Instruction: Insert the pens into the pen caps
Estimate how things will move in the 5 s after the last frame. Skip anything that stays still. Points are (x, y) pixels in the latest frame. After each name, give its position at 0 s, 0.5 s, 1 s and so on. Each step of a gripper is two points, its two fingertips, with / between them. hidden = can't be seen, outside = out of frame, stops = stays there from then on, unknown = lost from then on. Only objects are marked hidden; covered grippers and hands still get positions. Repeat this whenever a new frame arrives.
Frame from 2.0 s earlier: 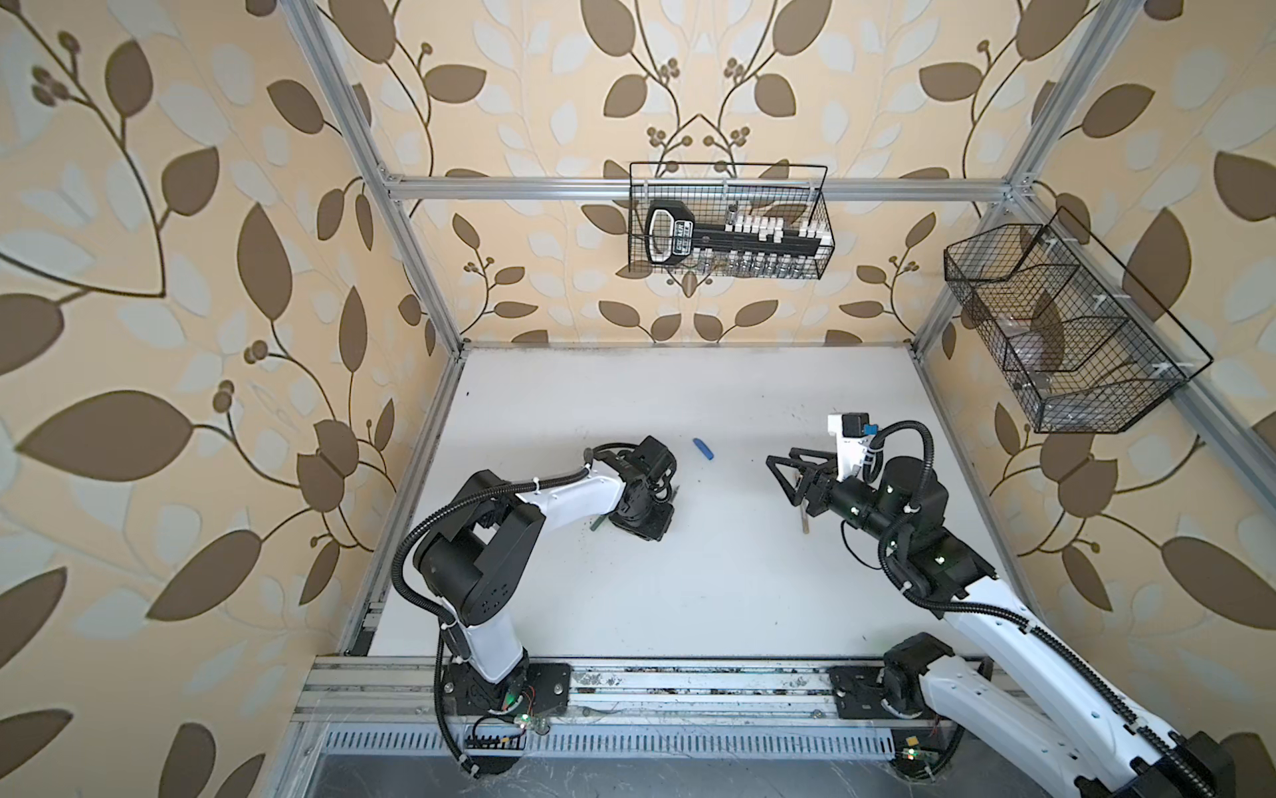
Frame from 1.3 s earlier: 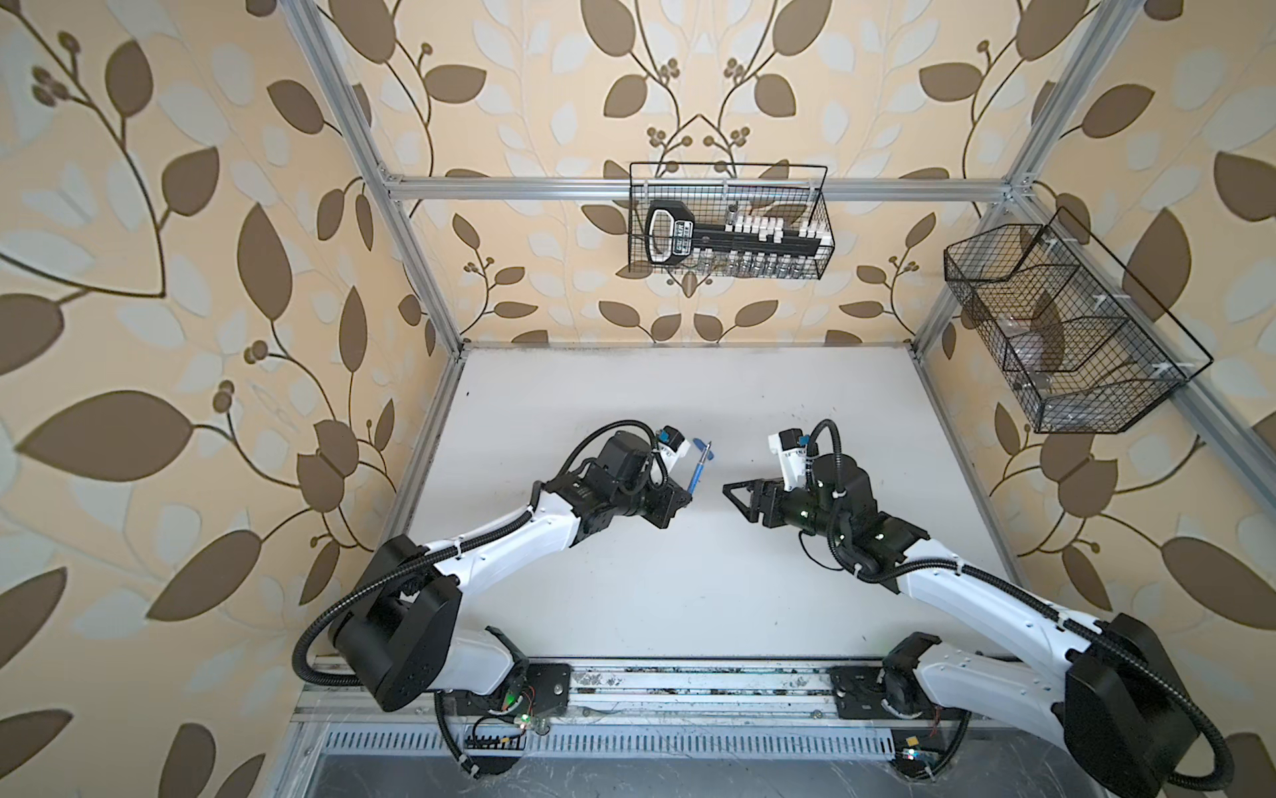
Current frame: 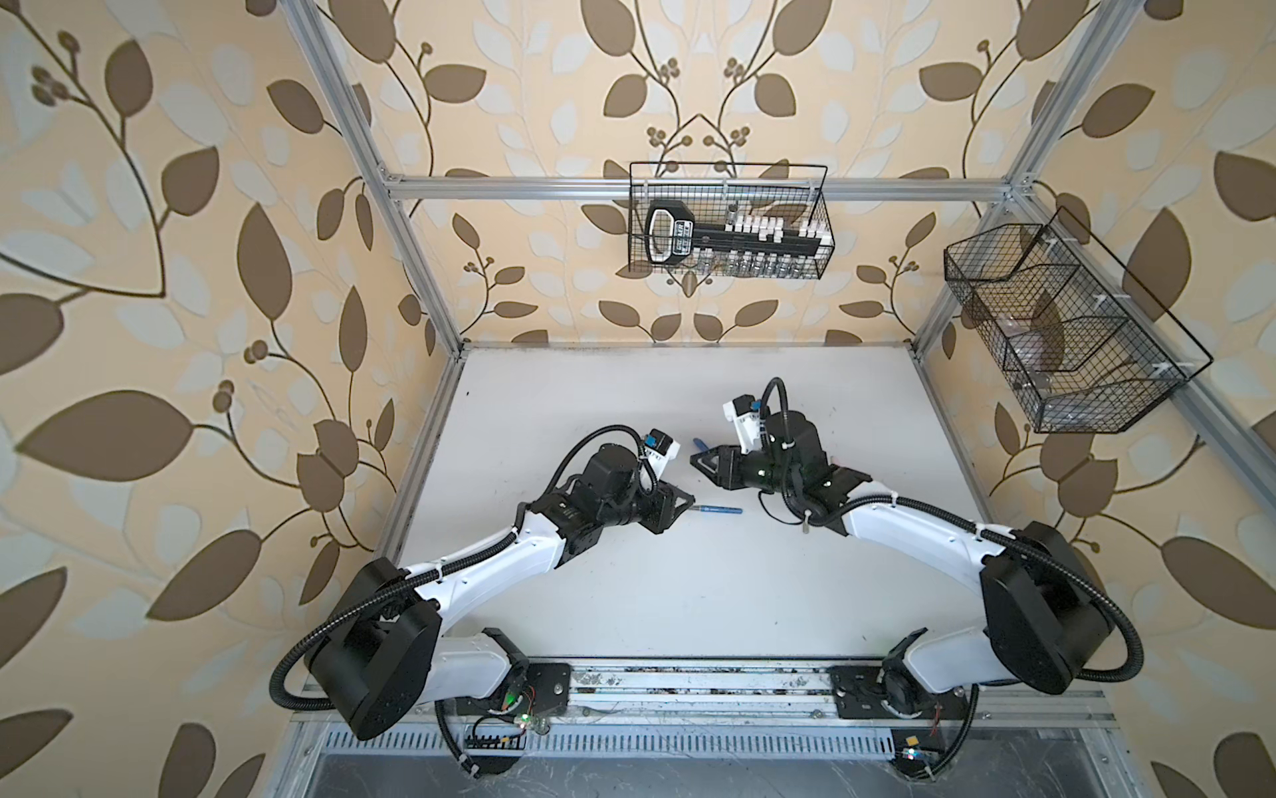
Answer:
blue pen: (714, 509) (712, 503) (712, 503) (712, 503) (712, 504) (714, 512) (720, 501) (710, 484) (687, 476) (682, 475) (677, 475)
left gripper: (690, 495)/(694, 501) (656, 479)/(648, 511) (655, 477)/(644, 509) (653, 477)/(643, 509) (652, 478)/(642, 509) (653, 479)/(643, 510) (654, 484)/(661, 504) (663, 492)/(688, 503) stops
right gripper: (690, 463)/(696, 457) (692, 475)/(708, 485) (684, 490)/(701, 500) (684, 497)/(702, 507) (684, 498)/(702, 508) (691, 499)/(702, 504) (706, 484)/(712, 482) (704, 467)/(709, 462) (683, 465)/(689, 461) stops

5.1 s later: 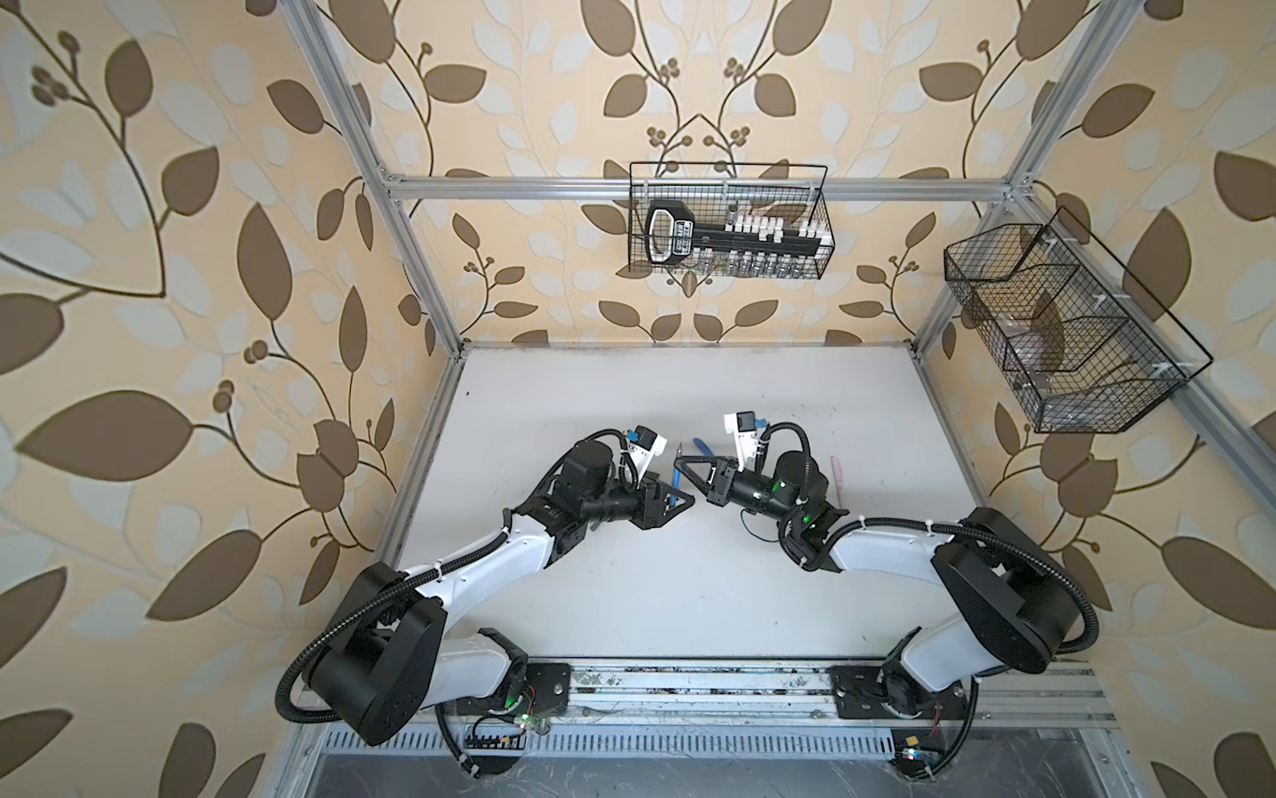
left gripper: (672, 491)/(696, 501) (672, 489)/(692, 499) (672, 487)/(688, 497) (673, 489)/(688, 498) (670, 490)/(683, 497) (662, 487)/(672, 495) stops
right gripper: (674, 463)/(680, 459) (673, 463)/(679, 459) (672, 463)/(678, 459) (675, 464)/(682, 459) (686, 442)/(695, 436) (708, 393)/(718, 387) (699, 437)/(715, 443) (695, 446)/(710, 445) (703, 460)/(713, 459) (717, 483)/(726, 484) (724, 490)/(735, 492)

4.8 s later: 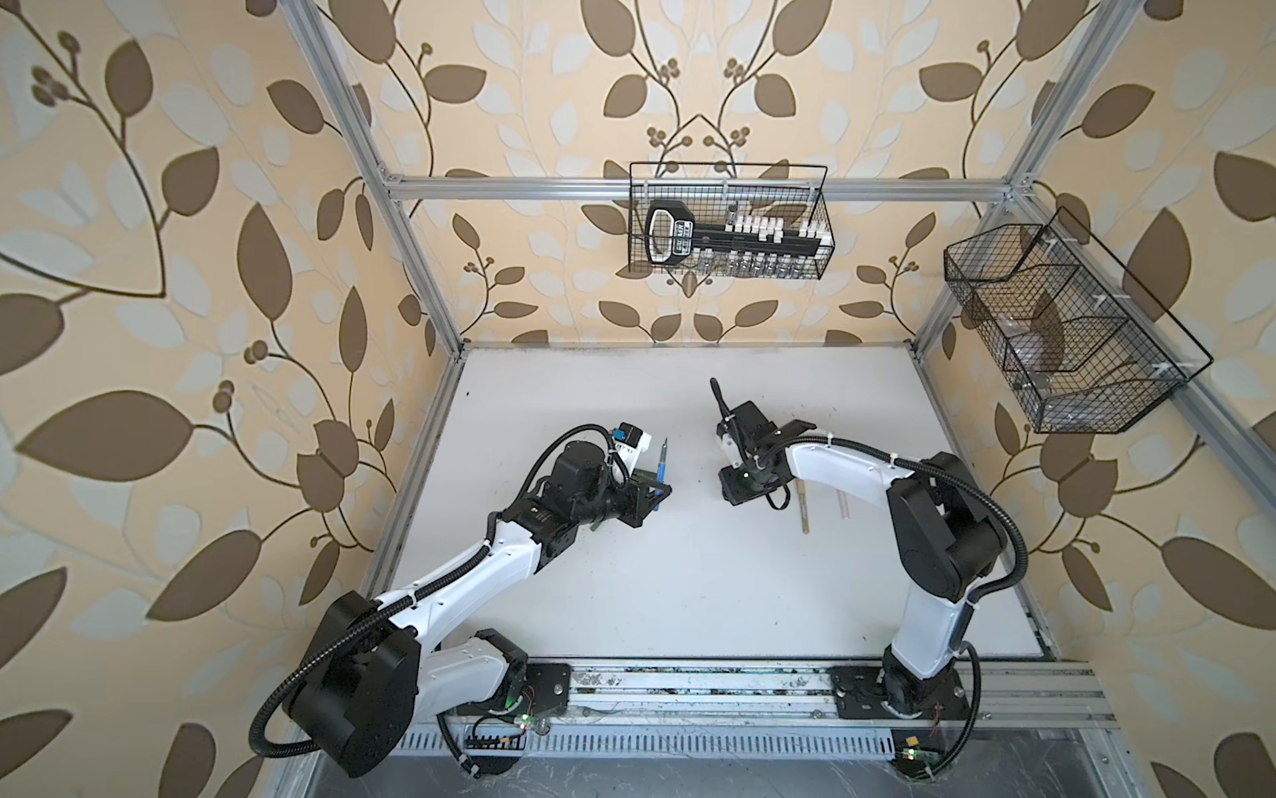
blue pen: (660, 469) (660, 469) (660, 469) (660, 469) (667, 476) (680, 486) (689, 494) stops
blue pen cap: hidden (732, 487) (734, 487) (734, 485) hidden (728, 473) (723, 460) (721, 447) stops
left gripper: (660, 483)/(670, 491) (660, 483)/(670, 491) (660, 483)/(670, 491) (660, 483)/(670, 491) (667, 490)/(676, 498) (678, 500)/(686, 508) (688, 509)/(696, 517) stops
right gripper: (726, 497)/(734, 499) (722, 479)/(738, 481) (720, 489)/(742, 485) (724, 487)/(737, 485) (732, 480)/(739, 480) (726, 472)/(732, 469) (719, 459)/(725, 454) (717, 447)/(723, 441) stops

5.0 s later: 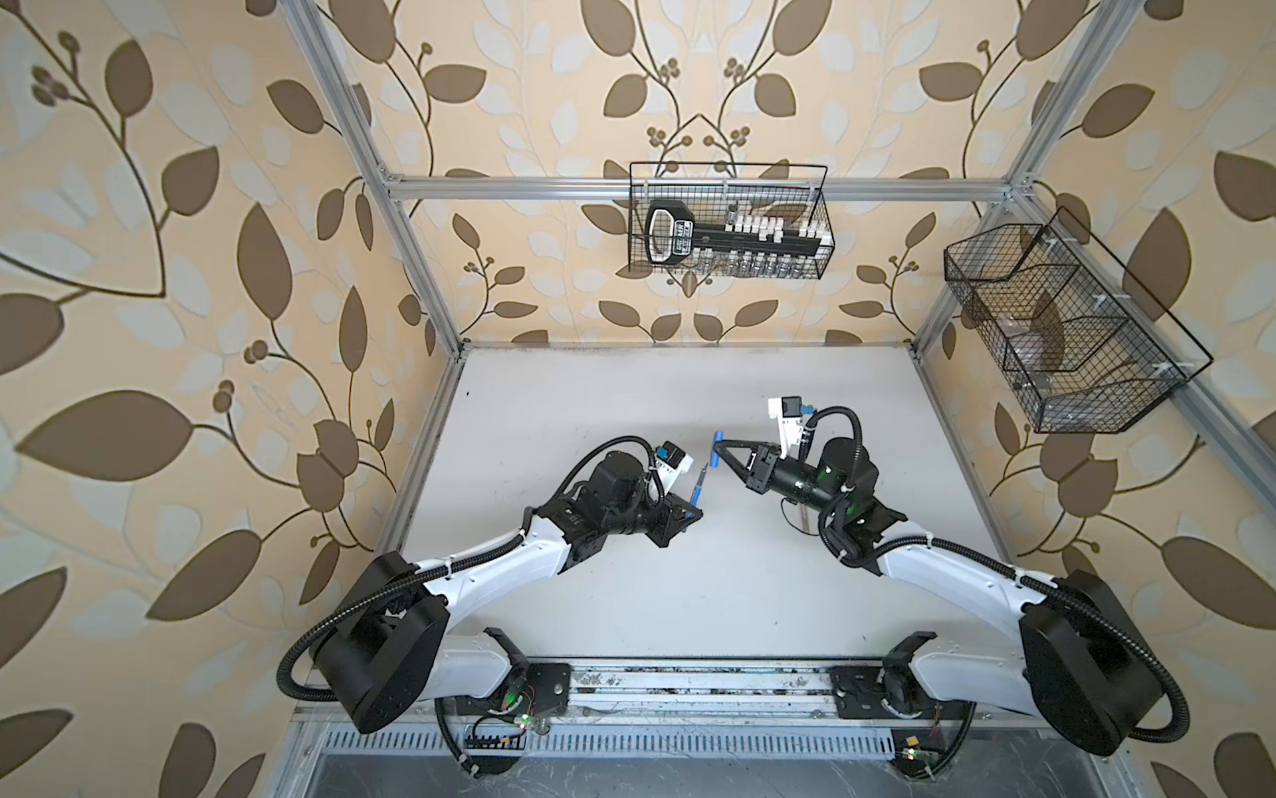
blue pen cap: (716, 449) (712, 449) (712, 449) (714, 443) (719, 423) (706, 433) (699, 436) (694, 440) stops
right gripper: (714, 447)/(720, 441) (710, 449)/(716, 443) (710, 447)/(716, 441) (712, 441)/(718, 435) (717, 421)/(723, 415) (704, 431)/(710, 426) (697, 434)/(703, 428) (692, 438)/(698, 432) stops

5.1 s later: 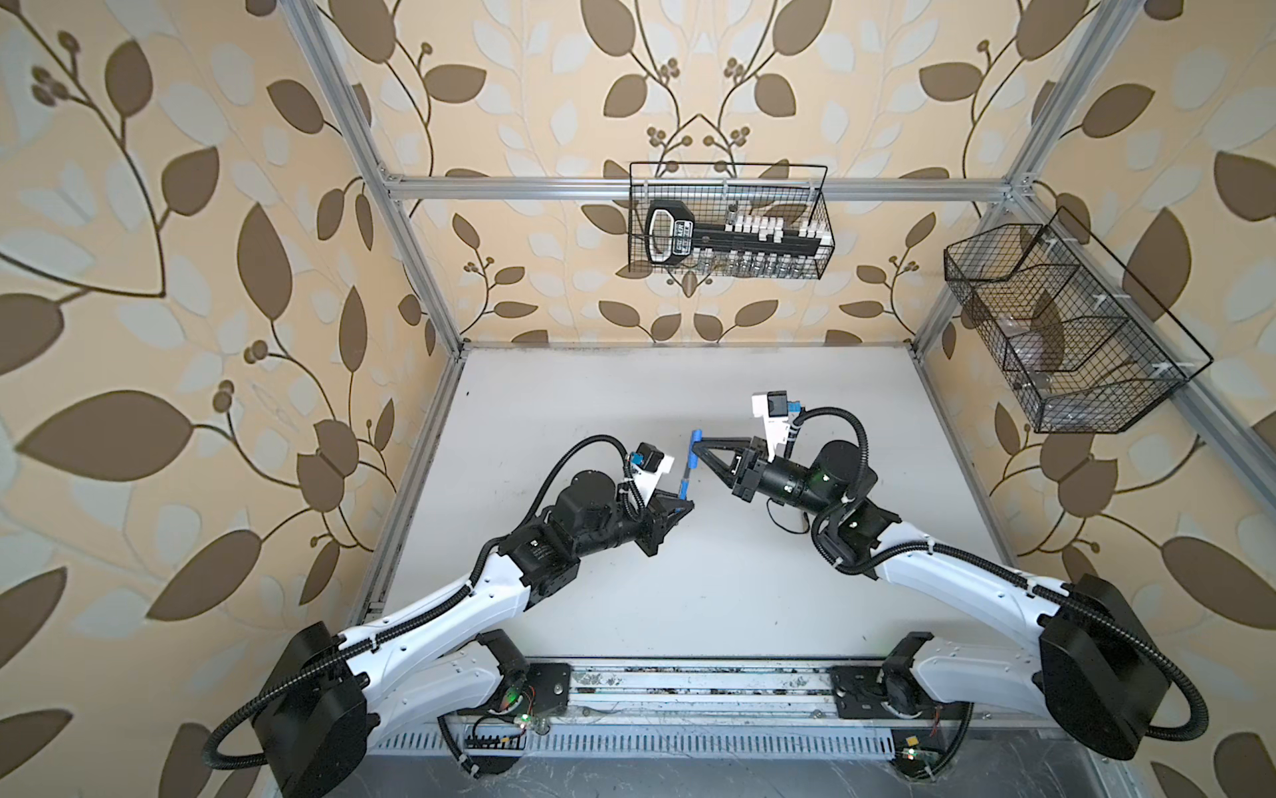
blue pen: (682, 489) (682, 487) (680, 489) (676, 491) (678, 489) (680, 492) (673, 495) (655, 497) (652, 500) stops
blue pen cap: (694, 449) (690, 453) (688, 455) (686, 455) (682, 450) (690, 447) (712, 447) (729, 485) (734, 518) (735, 524) (725, 504)
left gripper: (684, 501)/(694, 509) (682, 499)/(692, 507) (680, 501)/(690, 508) (676, 502)/(686, 510) (678, 499)/(688, 507) (680, 502)/(690, 510) (674, 506)/(683, 514) (656, 509)/(664, 517) (652, 512)/(660, 520) stops
right gripper: (692, 447)/(698, 441) (688, 451)/(694, 445) (686, 451)/(692, 447) (686, 453)/(692, 447) (684, 455)/(690, 447) (692, 452)/(698, 444) (714, 451)/(720, 444) (733, 486)/(737, 480) (738, 518)/(742, 512) (738, 522)/(742, 516) (722, 502)/(729, 501)

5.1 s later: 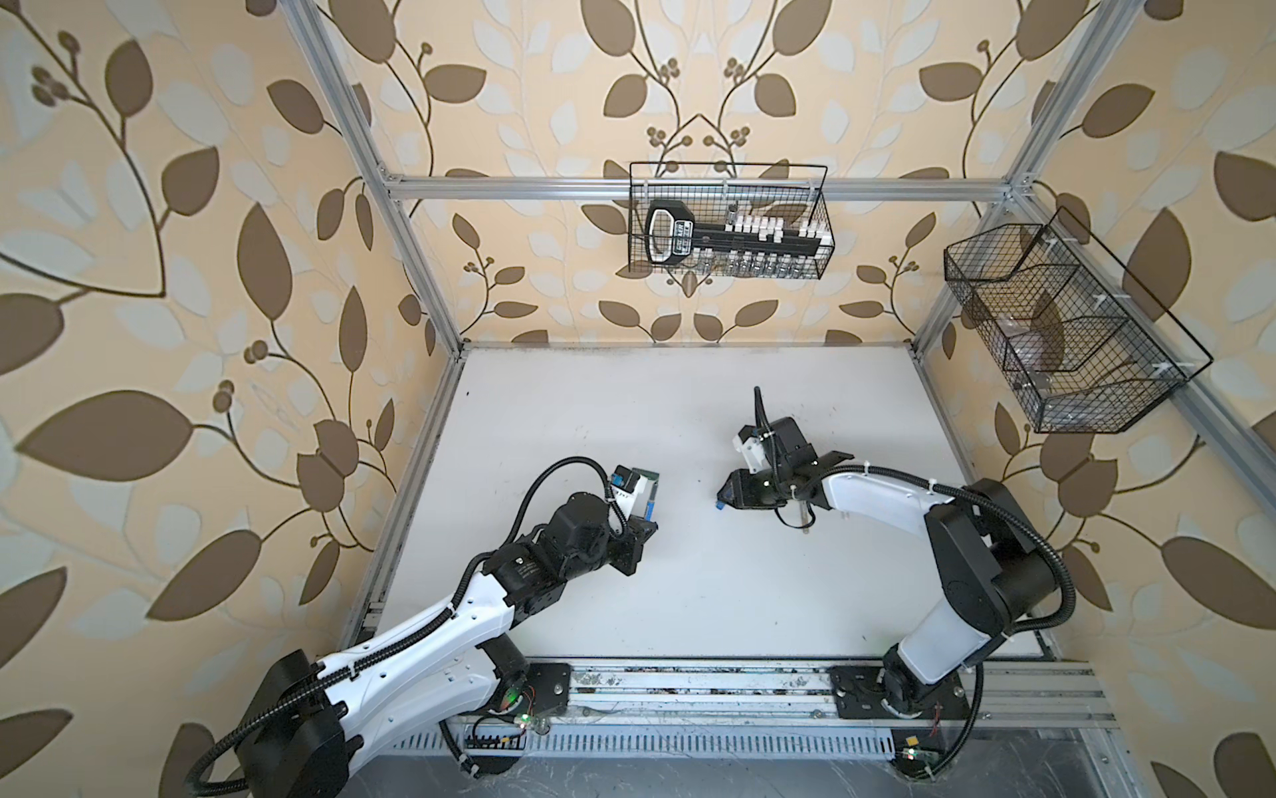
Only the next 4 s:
blue pen: (648, 507) (647, 507) (646, 508) (649, 507) (665, 501) (681, 495) (693, 492) stops
blue pen cap: (722, 499) (720, 497) (717, 494) (717, 490) (725, 477) (733, 464) (724, 449) (714, 442) (710, 446)
left gripper: (648, 521)/(656, 527) (647, 521)/(655, 527) (646, 521)/(655, 528) (649, 519)/(657, 527) (665, 513)/(673, 521) (681, 507)/(689, 515) (691, 506)/(701, 514) stops
right gripper: (718, 497)/(726, 497) (713, 496)/(724, 495) (709, 495)/(723, 494) (708, 492)/(723, 490) (717, 479)/(729, 476) (726, 466)/(735, 462) (719, 453)/(727, 447) (710, 446)/(718, 440) (706, 450)/(714, 444)

